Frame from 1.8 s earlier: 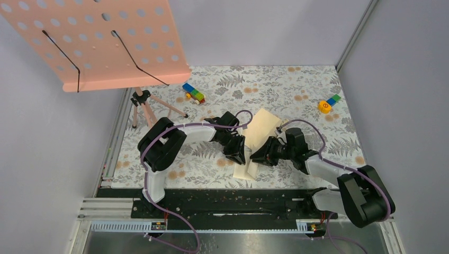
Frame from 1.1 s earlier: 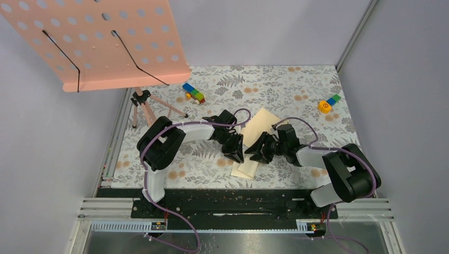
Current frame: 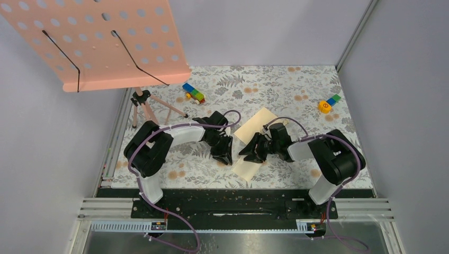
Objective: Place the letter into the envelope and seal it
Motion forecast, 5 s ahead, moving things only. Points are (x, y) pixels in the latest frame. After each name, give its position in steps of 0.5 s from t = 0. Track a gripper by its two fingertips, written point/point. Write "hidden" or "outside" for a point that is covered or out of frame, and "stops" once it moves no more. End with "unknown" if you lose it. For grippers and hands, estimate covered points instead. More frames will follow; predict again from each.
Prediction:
robot's left gripper: (228, 163)/(232, 163) (239, 166)/(240, 166) (237, 170)/(238, 170) (237, 169)/(238, 169) (234, 166)/(237, 165) (238, 168)/(240, 167) stops
robot's right gripper: (239, 153)/(244, 158) (240, 154)/(243, 157) (243, 150)/(246, 153) (255, 165)/(255, 165) (248, 165)/(248, 165) (248, 164)/(248, 164) (247, 174)/(247, 174) (245, 176)/(245, 176) (253, 165)/(253, 165) (258, 157)/(261, 160) (250, 151)/(255, 157)

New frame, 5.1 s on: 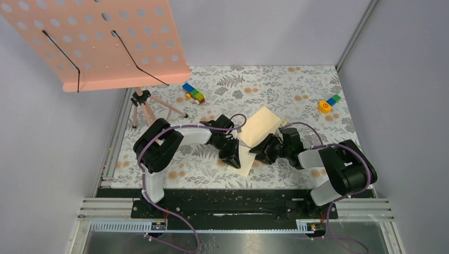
folded cream letter: (243, 161) (242, 161) (243, 160) (244, 159) (240, 156) (238, 153) (240, 151) (241, 150) (241, 147) stops
robot's left gripper: (238, 167)/(240, 167) (238, 167)/(240, 167) (231, 165)/(237, 165) (225, 157)/(239, 159) (229, 159)/(238, 160) (239, 153)/(239, 153) (241, 149)/(241, 149) (241, 149)/(241, 148) (241, 145)/(241, 145) stops
robot's right gripper: (250, 151)/(254, 157) (249, 155)/(250, 157) (249, 158)/(249, 158) (251, 152)/(251, 152) (246, 150)/(246, 150) (245, 147)/(245, 147) (247, 152)/(247, 153) (248, 154)/(248, 154) (249, 157)/(249, 157) stops

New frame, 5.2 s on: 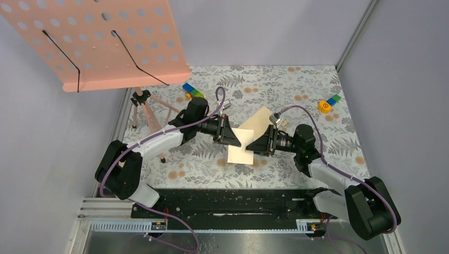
folded cream letter: (241, 146) (242, 149) (244, 155) (248, 162) (250, 162) (247, 157) (243, 152) (240, 150) hidden hidden hidden
robot's left gripper: (241, 144)/(241, 144) (241, 144)/(241, 144) (238, 145)/(242, 142) (237, 153)/(241, 151) (241, 151)/(241, 151) (240, 145)/(240, 145) (235, 143)/(235, 142) (231, 143)/(231, 143) (231, 140)/(231, 140) (231, 141)/(231, 141) (226, 146)/(237, 136)
robot's right gripper: (246, 147)/(246, 149) (245, 140)/(245, 140) (247, 150)/(247, 150) (251, 156)/(251, 156) (251, 157)/(251, 157) (258, 151)/(266, 149) (261, 154)/(274, 150) (241, 162)/(254, 152) (232, 160)/(244, 150) (233, 152)/(241, 146) (245, 146)/(245, 146)

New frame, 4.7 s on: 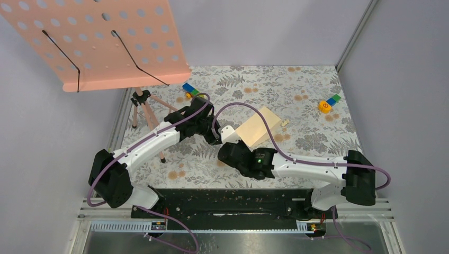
folded cream letter: hidden hidden (284, 142) (279, 142) (279, 141) (277, 138) (274, 133) (273, 139) (272, 148) (272, 154) (272, 158)
tan paper envelope: (257, 127) (257, 127) (257, 127) (257, 127) (259, 128) (261, 131) (258, 131) (257, 138) (258, 147) (259, 152) (261, 155)
robot's left gripper: (231, 141)/(231, 141) (226, 145)/(242, 134) (231, 132)/(249, 129) (240, 117)/(258, 118) (240, 128)/(256, 130) (234, 148)/(251, 151) (238, 126)/(254, 126) (240, 133)/(255, 132) (241, 150)/(257, 150) (243, 152)/(257, 151) (243, 154)/(257, 152)
robot's right gripper: (238, 149)/(238, 149) (265, 142)/(265, 142) (285, 142)/(285, 142) (281, 139)/(281, 139) (283, 140)/(283, 140) (280, 135)/(280, 135) (277, 128)/(277, 128) (278, 144)/(278, 144) (278, 148)/(278, 148) (277, 153)/(277, 153) (277, 158)/(277, 158)

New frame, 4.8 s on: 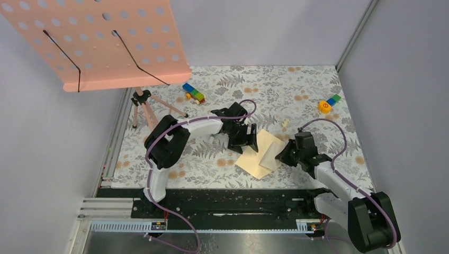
folded cream letter: (272, 156) (272, 162) (275, 163) (278, 162) (277, 166) (277, 170) (277, 171) (276, 172) (275, 172) stops
tan paper envelope: (260, 154) (261, 158) (263, 160) (264, 162) (263, 163) (264, 164) (264, 166) (263, 167) stops
robot's left gripper: (243, 153)/(258, 151) (243, 156)/(257, 154) (243, 156)/(257, 153) (243, 156)/(257, 153) (245, 161)/(260, 158) (246, 161)/(261, 158) (247, 162)/(261, 158) (248, 162)/(262, 159) stops
robot's right gripper: (276, 157)/(276, 157) (278, 163)/(278, 163) (281, 165)/(281, 165) (283, 158)/(283, 158) (283, 167)/(283, 167) (284, 170)/(284, 170) (284, 172)/(284, 172) (281, 174)/(281, 174) (282, 173)/(282, 173) (282, 177)/(282, 177) (279, 177)/(279, 177)

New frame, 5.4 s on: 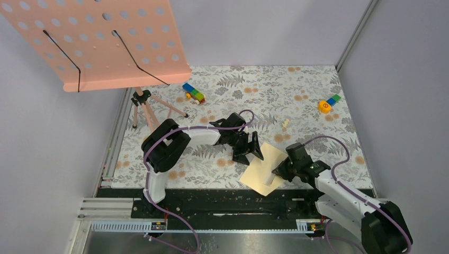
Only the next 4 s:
folded cream letter: (272, 172) (270, 167) (267, 163) stops
tan paper envelope: (265, 169) (263, 165) (262, 162) stops
robot's left gripper: (250, 164)/(263, 159) (247, 162)/(262, 157) (245, 161)/(259, 156) (244, 158)/(258, 154) (243, 153)/(257, 149) (247, 150)/(261, 145) stops
robot's right gripper: (273, 172)/(273, 172) (265, 161)/(265, 161) (264, 153)/(270, 157) (266, 155)/(271, 157) (273, 149)/(273, 149) (274, 152)/(274, 152) (270, 151)/(270, 151) (276, 145)/(276, 145) (279, 155)/(279, 155)

